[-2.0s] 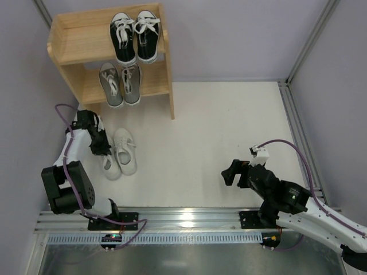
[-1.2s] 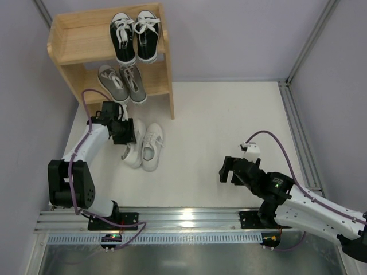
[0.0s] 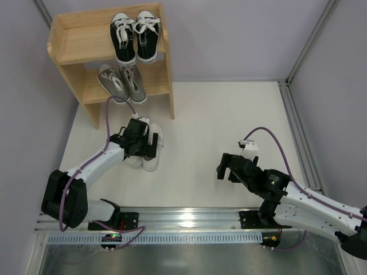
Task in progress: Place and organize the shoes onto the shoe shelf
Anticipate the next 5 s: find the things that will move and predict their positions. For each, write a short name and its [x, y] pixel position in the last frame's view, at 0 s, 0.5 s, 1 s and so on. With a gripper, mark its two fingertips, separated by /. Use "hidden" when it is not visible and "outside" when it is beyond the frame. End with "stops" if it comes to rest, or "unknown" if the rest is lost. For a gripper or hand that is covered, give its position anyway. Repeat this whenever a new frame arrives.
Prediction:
white sneaker: [135, 144] [145, 145] [147, 145] [147, 146] [147, 146] [147, 148] stops
white sneaker: [152, 147] [161, 148] [163, 148] [164, 149] [164, 150] stops
robot's left gripper: [135, 152]/[154, 154] [144, 152]/[163, 156] [143, 152]/[162, 155] [152, 154]/[153, 154] [152, 156]/[152, 156] [139, 156]/[158, 161] [147, 156]/[166, 159] [142, 158]/[157, 158] [150, 159]/[153, 159] [150, 160]/[157, 160] [156, 161]/[156, 161]

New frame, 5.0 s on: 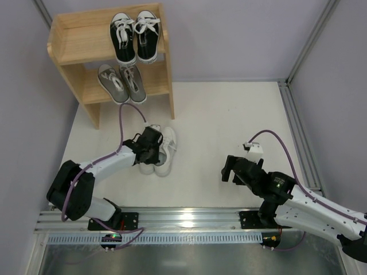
white sneaker: [147, 150] [154, 163] [148, 142] [130, 102] [89, 49] [65, 29] [60, 36] [52, 38] [58, 36] [68, 39] [73, 47]
white sneaker: [165, 152] [171, 167] [167, 146] [154, 109] [125, 56] [106, 32] [93, 36] [82, 37] [85, 35] [93, 38] [98, 43]
robot's left gripper: [156, 161]/[156, 161] [160, 174]/[160, 174] [154, 158]/[154, 158] [141, 129]/[141, 130] [105, 80]/[106, 80] [88, 58]/[89, 58] [80, 62]/[81, 62] [80, 56]/[81, 56] [82, 52]/[83, 52] [87, 54]/[87, 54] [80, 51]/[88, 50]
robot's right gripper: [223, 171]/[243, 172] [223, 170]/[243, 172] [223, 171]/[243, 173] [223, 171]/[243, 173] [223, 170]/[243, 171] [217, 169]/[236, 167] [221, 167]/[240, 165] stops

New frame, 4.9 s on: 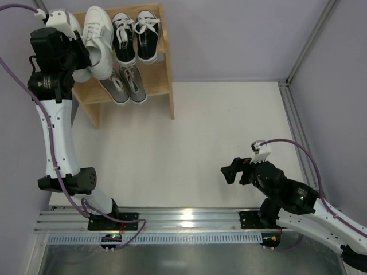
robot's left gripper: [82, 53]/[89, 52] [60, 34]/[76, 31] [86, 66]/[86, 66] [88, 82]/[88, 82] [77, 70]/[77, 70] [68, 67]/[68, 67] [69, 68]/[69, 68] [95, 63]/[95, 63] [91, 58]/[91, 58] [92, 46]/[92, 46] [65, 48]/[87, 38]

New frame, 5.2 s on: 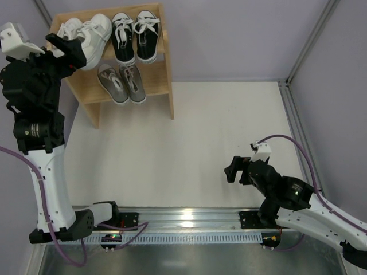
robot's left gripper: [53, 50]/[78, 39] [69, 59]/[94, 51] [83, 53]/[88, 52] [85, 54]/[86, 54] [88, 51]/[89, 51] [89, 45]/[90, 45] [72, 46]/[99, 41] [82, 97]/[107, 93] [108, 125]/[129, 121] [110, 115]/[131, 110] [110, 103]/[129, 98]
robot's right gripper: [226, 169]/[245, 168] [226, 169]/[246, 168] [226, 169]/[246, 168] [226, 169]/[246, 169] [226, 169]/[246, 169] [227, 169]/[247, 169] [227, 169]/[247, 169] [225, 170]/[245, 170] [219, 168]/[239, 169] [215, 167]/[235, 167] [214, 167]/[234, 167]

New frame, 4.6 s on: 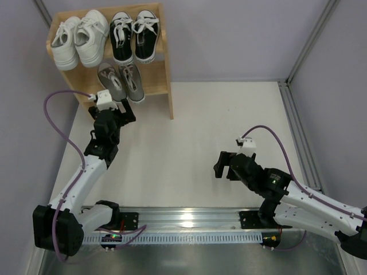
robot's left gripper: [108, 112]/[129, 107] [114, 103]/[128, 100] [115, 102]/[127, 100] [110, 102]/[114, 101] [108, 104]/[127, 102] [106, 96]/[124, 91] [115, 95]/[120, 93] [115, 94]/[115, 94] [112, 96]/[112, 96] [98, 98]/[120, 96] [124, 100]/[145, 101]

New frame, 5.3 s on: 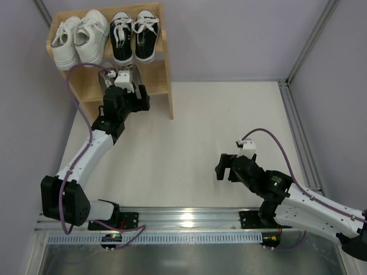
robot's left gripper: [129, 97]/[148, 97] [134, 91]/[141, 91] [128, 92]/[130, 92] [119, 91]/[124, 91] [108, 94]/[131, 92] [120, 119]/[141, 119] [118, 140]/[137, 144] [139, 151]/[147, 162] [98, 150]/[120, 151] [91, 158]/[113, 155] [97, 163]/[119, 158]
robot's right gripper: [216, 168]/[236, 168] [217, 168]/[237, 167] [217, 168]/[237, 167] [217, 168]/[237, 167] [218, 168]/[237, 167] [218, 168]/[237, 167] [219, 165]/[239, 165] [223, 155]/[244, 158] [230, 153]/[252, 156] [230, 154]/[251, 155] [235, 155]/[255, 155]

